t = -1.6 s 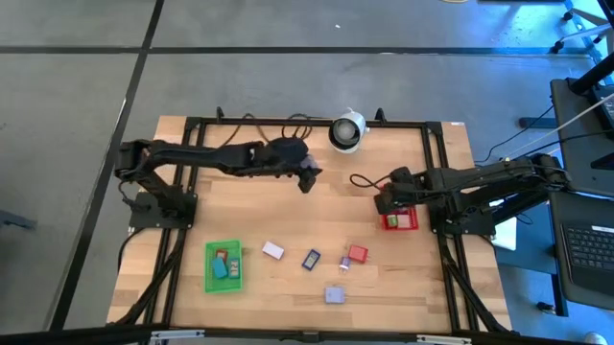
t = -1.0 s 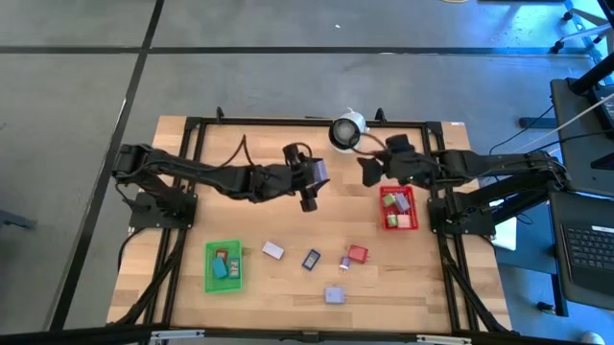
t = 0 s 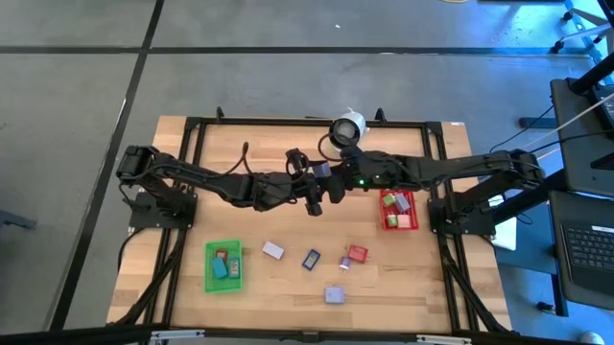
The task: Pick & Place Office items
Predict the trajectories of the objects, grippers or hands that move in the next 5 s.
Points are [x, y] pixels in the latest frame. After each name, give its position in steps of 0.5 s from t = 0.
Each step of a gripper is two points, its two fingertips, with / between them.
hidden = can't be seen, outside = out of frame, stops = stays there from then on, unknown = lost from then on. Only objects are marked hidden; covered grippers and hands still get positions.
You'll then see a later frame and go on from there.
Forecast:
lavender box: [321, 171] [321, 171] [321, 171] hidden hidden hidden [394, 213] stops
robot's left gripper: [327, 161]/[334, 179] [327, 161]/[333, 180] [324, 163]/[332, 182] [314, 164]/[324, 181] [311, 166]/[321, 182] [312, 168]/[322, 184] [299, 209]/[304, 225] [285, 248]/[278, 266] [281, 243]/[275, 261] stops
robot's right gripper: [312, 180]/[321, 172] [314, 176]/[318, 173] [324, 178]/[328, 174] [368, 189]/[372, 185] [392, 205]/[398, 202] [392, 210]/[398, 207] [386, 211]/[398, 204] [375, 205]/[388, 196] [371, 202]/[384, 194] [366, 200]/[380, 193] [363, 199]/[377, 193]

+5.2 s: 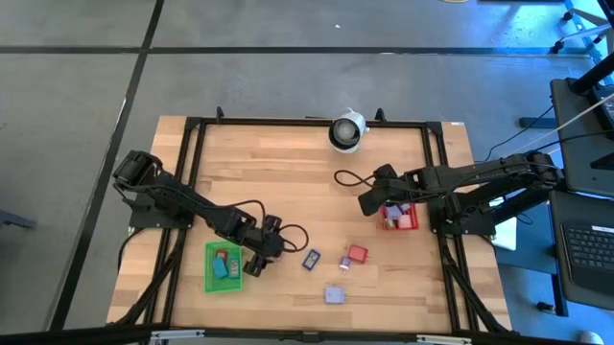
white box: [273, 250] [273, 250] [273, 250] [273, 250] [282, 238] [296, 217] [307, 199] [312, 187] [315, 179] hidden hidden
robot's left gripper: [281, 244]/[274, 261] [281, 244]/[275, 261] [281, 243]/[275, 259] [284, 245]/[277, 261] [282, 249]/[279, 258] [292, 233]/[290, 243] [321, 179]/[323, 191] [320, 161]/[323, 172] [309, 199]/[313, 205] [241, 247]/[248, 251] [224, 254]/[234, 257]
robot's right gripper: [363, 199]/[377, 193] [362, 199]/[376, 193] [362, 199]/[376, 193] [361, 198]/[375, 191] [361, 198]/[375, 191] [361, 198]/[374, 191] [359, 196]/[372, 189] [358, 192]/[371, 185] [357, 191]/[370, 183] [357, 182]/[371, 175] [353, 178]/[367, 170]

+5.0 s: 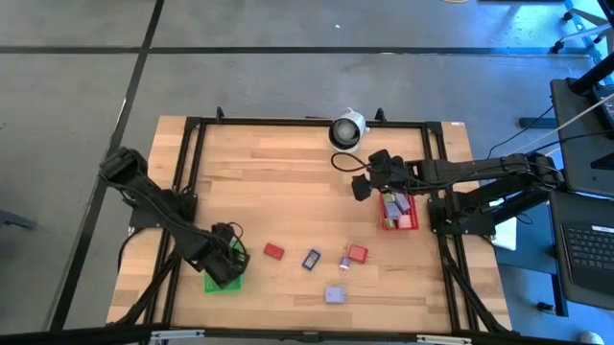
dark red box: [273, 251] [273, 251] [273, 251] [273, 251] [273, 251] [273, 251] [273, 251] hidden [305, 219] [324, 179] [339, 169]
robot's left gripper: [224, 254]/[234, 257] [222, 255]/[234, 259] [246, 237]/[255, 245] [281, 243]/[281, 256] [280, 247]/[278, 260] [280, 245]/[276, 258] [278, 245]/[274, 258] [277, 247]/[275, 256] [300, 221]/[299, 231] [327, 172]/[331, 183] [343, 159]/[349, 171]

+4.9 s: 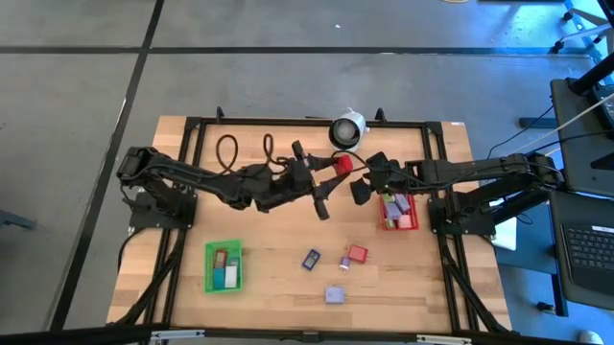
dark red box: [342, 165] [325, 184] [301, 215] [237, 253] hidden hidden [224, 256] stops
robot's left gripper: [343, 159]/[348, 171] [338, 162]/[344, 174] [301, 211]/[306, 219] [231, 254]/[239, 259] [219, 254]/[228, 258] [219, 251]/[231, 257] [239, 248]/[249, 256] [257, 229]/[267, 238] [258, 228]/[268, 237] [258, 228]/[268, 236] [260, 223]/[270, 232]
robot's right gripper: [350, 184]/[363, 176] [351, 184]/[363, 175] [351, 185]/[362, 174] [350, 183]/[362, 174] [349, 181]/[361, 172] [349, 178]/[362, 170] [346, 201]/[356, 191] [353, 241]/[356, 225] [358, 263]/[357, 245] stops

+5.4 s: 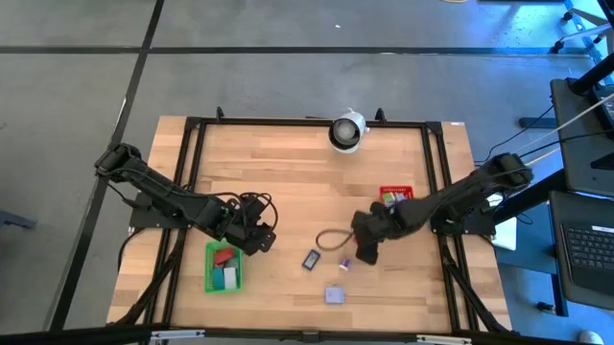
light red box: [360, 237] [368, 218] [376, 200] [384, 186] [389, 193] [389, 194] [388, 195] hidden hidden hidden hidden
robot's left gripper: [261, 218]/[271, 227] [266, 207]/[277, 215] [270, 197]/[282, 203] [271, 196]/[282, 202] [271, 192]/[282, 199] [271, 194]/[282, 201] [279, 203]/[290, 211] [298, 220]/[306, 232] [309, 255]/[313, 271] [308, 252]/[313, 268] [307, 244]/[311, 260]
robot's right gripper: [359, 245]/[362, 234] [336, 193]/[342, 183] [334, 184]/[338, 173] [383, 191]/[392, 185] [391, 195]/[402, 191] [381, 204]/[397, 198] [368, 191]/[382, 184] [355, 191]/[368, 183] [353, 202]/[364, 188] stops

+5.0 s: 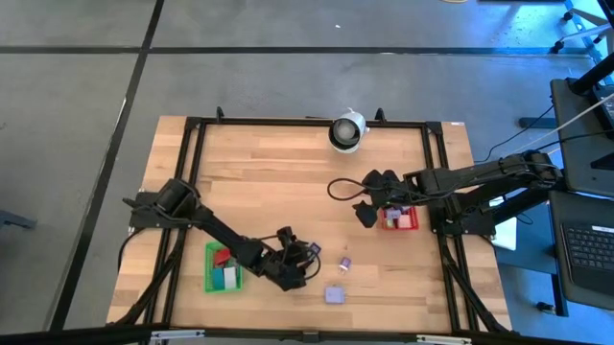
blue box with label: [312, 252] [310, 252] [311, 249] [313, 243] [312, 225] [308, 204] [308, 223] [273, 240] [255, 249] hidden hidden
robot's left gripper: [307, 244]/[311, 260] [306, 246]/[313, 261] [304, 245]/[311, 260] [306, 246]/[310, 254] [310, 221]/[316, 230] [306, 199]/[309, 211] [310, 217]/[310, 231] [286, 227]/[289, 236] [226, 259]/[232, 266] [212, 262]/[220, 268] [220, 263]/[230, 270]
robot's right gripper: [353, 207]/[364, 193] [353, 206]/[364, 193] [353, 206]/[364, 193] [353, 205]/[364, 191] [353, 202]/[364, 189] [348, 193]/[361, 181] [345, 189]/[358, 178] [346, 184]/[360, 172] [346, 186]/[359, 174] [343, 196]/[355, 183] [343, 212]/[353, 199]

